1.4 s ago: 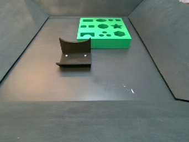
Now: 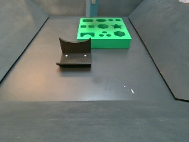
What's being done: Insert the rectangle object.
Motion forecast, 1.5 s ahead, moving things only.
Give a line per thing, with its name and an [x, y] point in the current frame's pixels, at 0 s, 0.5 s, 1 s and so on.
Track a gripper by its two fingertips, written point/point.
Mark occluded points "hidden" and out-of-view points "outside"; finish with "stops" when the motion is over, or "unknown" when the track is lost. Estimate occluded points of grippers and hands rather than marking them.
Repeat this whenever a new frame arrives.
blue rectangular block: [92, 7] [89, 8] [85, 10] [88, 11]
robot gripper: [93, 3]/[92, 1] [89, 4]/[89, 2] [84, 8]/[85, 6] [86, 9]/[87, 7]

